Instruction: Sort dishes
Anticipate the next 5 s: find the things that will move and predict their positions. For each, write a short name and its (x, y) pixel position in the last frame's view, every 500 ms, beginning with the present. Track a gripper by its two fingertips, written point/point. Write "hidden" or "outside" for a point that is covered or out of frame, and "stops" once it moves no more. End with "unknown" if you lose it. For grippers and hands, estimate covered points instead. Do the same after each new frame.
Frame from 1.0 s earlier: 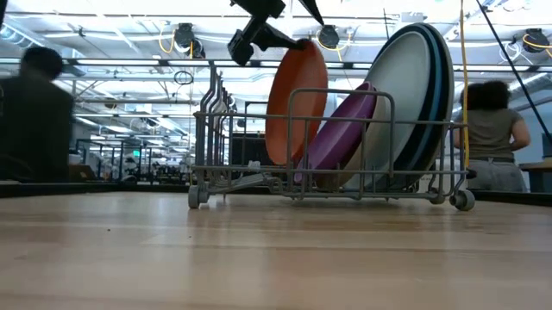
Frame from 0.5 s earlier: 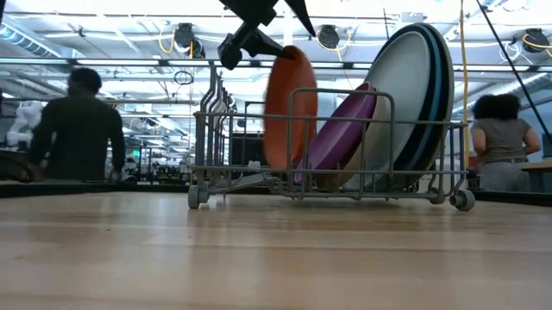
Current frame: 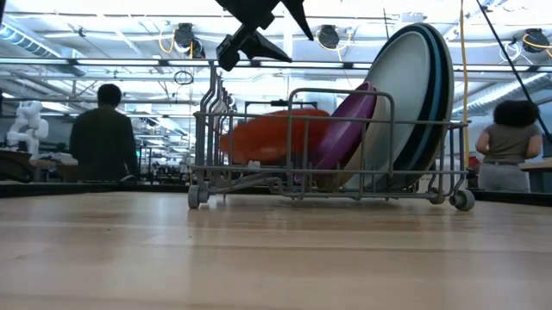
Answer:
orange plate: (277, 138) (268, 151) (268, 151) (268, 151) (268, 151) (268, 151) (268, 151) (268, 151) (264, 151) stops
robot's left gripper: (291, 58)/(310, 38) (291, 37)/(310, 17) outside outside outside outside (178, 26)/(178, 26) (160, 64)/(160, 64) (157, 93)/(157, 93) (151, 106)/(151, 106) (150, 122)/(150, 122)
robot's right gripper: outside outside outside outside outside outside (432, 16)/(432, 16) (446, 45)/(446, 45) (443, 69)/(443, 69) (444, 79)/(444, 79) (442, 81)/(441, 82)

